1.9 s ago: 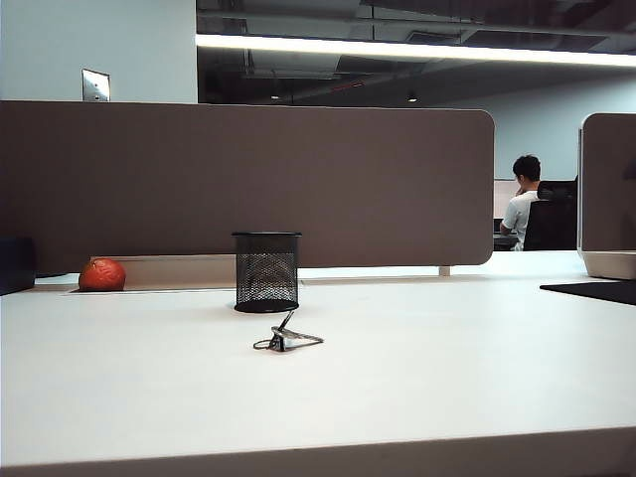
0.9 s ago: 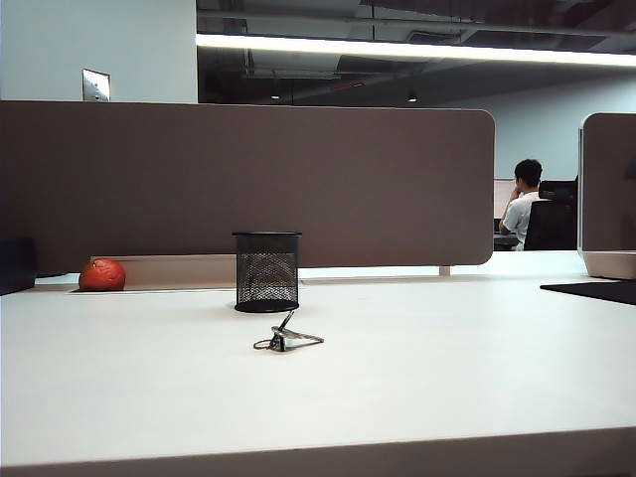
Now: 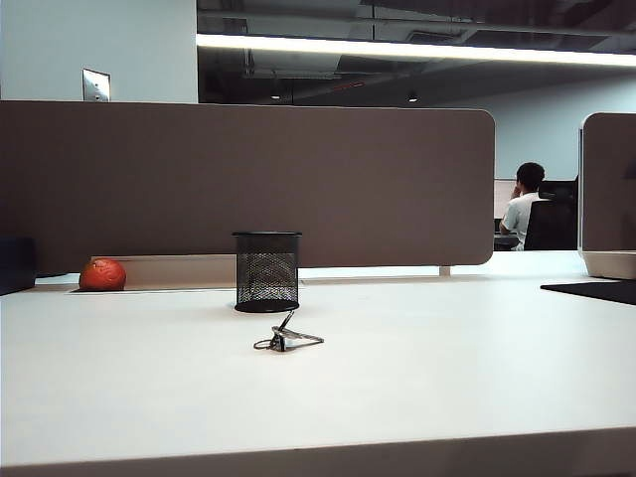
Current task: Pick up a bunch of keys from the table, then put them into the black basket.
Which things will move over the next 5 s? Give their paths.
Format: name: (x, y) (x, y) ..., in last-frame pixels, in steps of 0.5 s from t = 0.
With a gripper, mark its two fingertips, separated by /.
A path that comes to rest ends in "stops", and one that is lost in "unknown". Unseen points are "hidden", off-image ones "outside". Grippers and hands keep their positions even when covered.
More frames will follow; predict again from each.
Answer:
robot's right gripper: outside outside (377, 101)/(444, 171) (311, 184)/(373, 243) (276, 218)/(339, 277) (244, 255)/(311, 314) (249, 282)/(303, 328) (260, 289)/(301, 322) (264, 301)/(297, 327) (282, 331)/(287, 334) (283, 331)/(287, 334)

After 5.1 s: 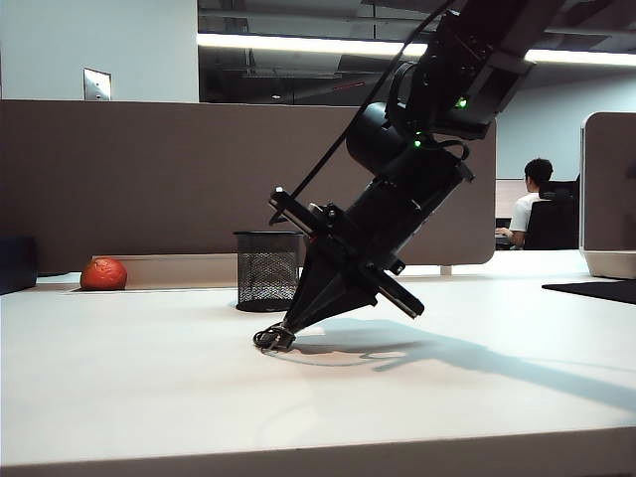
bunch of metal keys: (274, 339) (262, 290) (249, 174) (257, 106) (262, 126) (268, 168) (274, 208) (275, 212) (269, 284) (268, 296) (268, 296)
robot's right gripper: (282, 331)/(286, 334) (278, 266)/(282, 269) (259, 136)/(263, 139) (265, 74)/(269, 77) (277, 80)/(280, 82) (272, 146)/(275, 147) (281, 187)/(284, 188) (280, 189)/(283, 190) (274, 186)/(289, 191) (282, 167)/(284, 168) (346, 75)/(348, 75)

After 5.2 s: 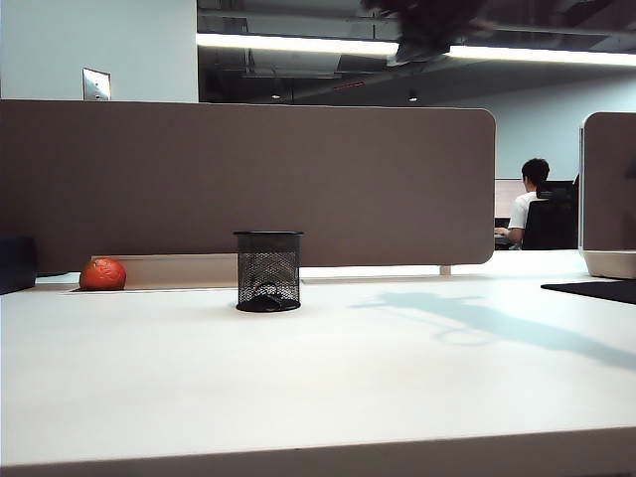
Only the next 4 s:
robot's right gripper: (393, 58)/(396, 59) outside outside outside outside outside outside outside outside

